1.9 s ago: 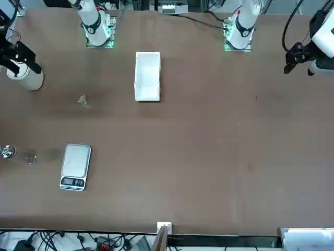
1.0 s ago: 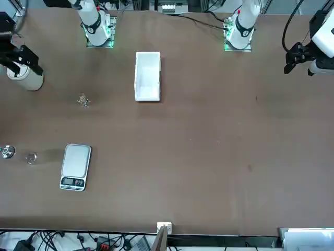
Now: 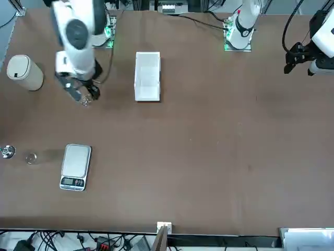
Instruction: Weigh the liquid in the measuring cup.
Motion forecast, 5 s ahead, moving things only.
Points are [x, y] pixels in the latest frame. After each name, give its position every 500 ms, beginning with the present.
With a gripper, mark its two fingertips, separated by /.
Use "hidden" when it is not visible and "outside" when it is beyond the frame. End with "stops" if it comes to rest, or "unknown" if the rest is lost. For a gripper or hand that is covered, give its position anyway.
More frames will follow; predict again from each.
small clear glass measuring cup: [83, 100] [83, 100] [83, 100] [83, 100] [83, 100] [83, 100] [83, 100] [83, 100] [83, 101] [82, 101] [76, 112]
left gripper: [78, 100]/[96, 99] [85, 100]/[98, 105] [92, 99]/[100, 112] [92, 99]/[96, 112] [89, 98]/[89, 110] [87, 97]/[85, 109] [85, 95]/[82, 108] [84, 94]/[80, 107] [83, 95]/[79, 107] [82, 96]/[78, 108] [76, 107]/[72, 120]

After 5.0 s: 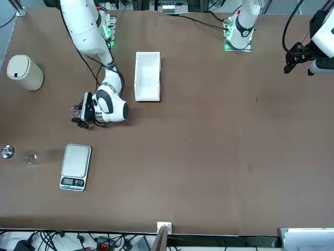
small clear glass measuring cup: [76, 112] [69, 126] [65, 134] [62, 142] [67, 153] [70, 157] [72, 160] stops
left gripper: [76, 107]/[72, 120] [68, 120]/[67, 134] [64, 128]/[64, 143] [61, 136]/[61, 151] [66, 146]/[67, 161] [69, 150]/[70, 166] [71, 152]/[72, 169] [77, 153]/[80, 170] [83, 157]/[91, 167] [71, 153]/[87, 153] [49, 140]/[71, 131]

